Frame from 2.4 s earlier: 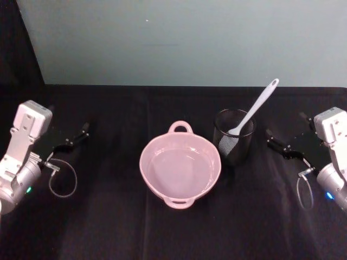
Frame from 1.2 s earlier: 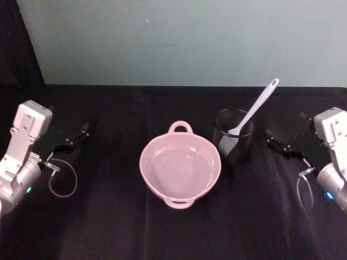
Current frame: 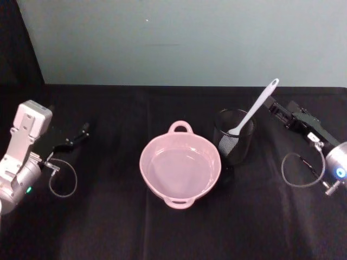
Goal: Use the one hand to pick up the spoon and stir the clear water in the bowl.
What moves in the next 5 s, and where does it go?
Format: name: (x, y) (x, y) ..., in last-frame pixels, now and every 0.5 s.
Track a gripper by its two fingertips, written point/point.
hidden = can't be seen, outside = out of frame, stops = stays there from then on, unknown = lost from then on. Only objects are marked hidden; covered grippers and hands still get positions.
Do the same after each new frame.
light grey silicone spatula: (247, 118) (247, 118) (247, 118) (247, 118) (247, 118) (247, 118) (241, 95) (235, 73) (206, 97) (188, 123) (189, 138)
robot's right gripper: (267, 101)/(289, 105) (255, 96)/(278, 101) (247, 89)/(271, 93) (248, 88)/(270, 92) (254, 89)/(265, 91) (259, 91)/(262, 91) (263, 69)/(266, 69) (251, 36)/(255, 34) (187, 70)/(190, 66) (182, 102)/(185, 98) (188, 114)/(190, 110)

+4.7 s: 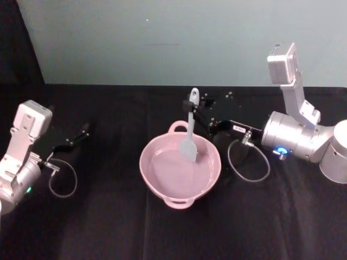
light grey silicone spatula: (190, 127) (189, 145) (166, 149) (178, 132) (184, 132) (180, 156) (168, 146) (176, 123) (197, 129) (180, 149) (160, 139)
robot's right gripper: (185, 105)/(188, 101) (183, 123)/(186, 119) (161, 127)/(164, 123) (161, 106)/(164, 102) (184, 105)/(187, 101) (173, 130)/(176, 127) (151, 122)/(154, 118) (168, 97)/(171, 94) (189, 103)/(192, 100) (174, 122)/(177, 119) (152, 113)/(155, 110)

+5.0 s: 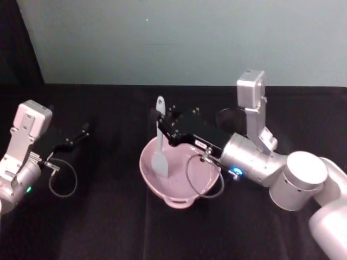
light grey silicone spatula: (160, 139) (180, 121) (192, 129) (184, 144) (167, 143) (171, 130) (194, 122) (188, 149) (184, 139) (180, 129) (177, 124)
robot's right gripper: (152, 113)/(155, 110) (172, 89)/(176, 86) (190, 98)/(194, 95) (174, 120)/(177, 117) (153, 117)/(156, 114) (161, 97)/(164, 95) (185, 95)/(188, 92) (177, 123)/(180, 119) (152, 125)/(155, 121) (150, 105)/(153, 102) (171, 93)/(175, 90)

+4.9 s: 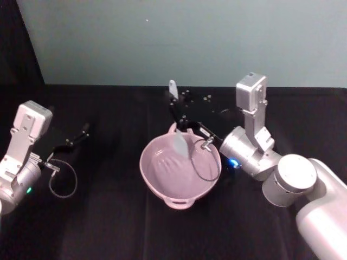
light grey silicone spatula: (177, 121) (176, 135) (174, 148) (159, 138) (170, 123) (176, 130) (178, 144) (161, 135) (175, 123) (192, 127) (204, 137)
robot's right gripper: (165, 95)/(169, 92) (185, 102)/(189, 99) (163, 122)/(167, 118) (146, 115)/(149, 112) (159, 94)/(162, 91) (181, 97)/(185, 94) (168, 117)/(172, 114) (150, 108)/(154, 105) (162, 95)/(166, 92) (181, 99)/(185, 96) (199, 112)/(203, 109)

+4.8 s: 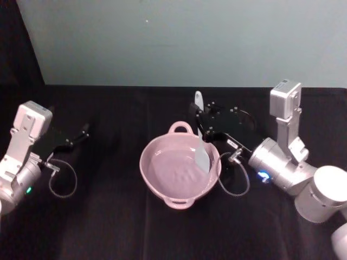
light grey silicone spatula: (201, 134) (209, 141) (211, 144) (209, 120) (225, 115) (242, 110) (259, 105) (254, 116) (254, 120) (253, 121) (249, 122)
robot's right gripper: (191, 106)/(194, 103) (206, 119)/(210, 116) (210, 124)/(213, 121) (213, 95)/(216, 92) (255, 59)/(259, 58) (280, 58)/(284, 59) (277, 78)/(280, 80) (271, 92)/(274, 93) (270, 96)/(273, 98) (270, 95)/(273, 97) (267, 94)/(275, 98)

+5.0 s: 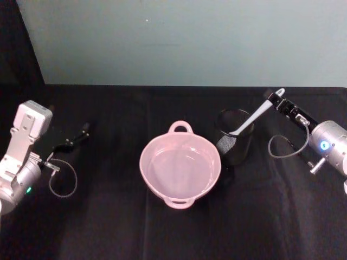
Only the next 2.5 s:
robot's right gripper: (267, 94)/(275, 98) (261, 89)/(279, 97) (265, 81)/(292, 87) (293, 89)/(327, 92) (319, 108)/outside (317, 111)/outside

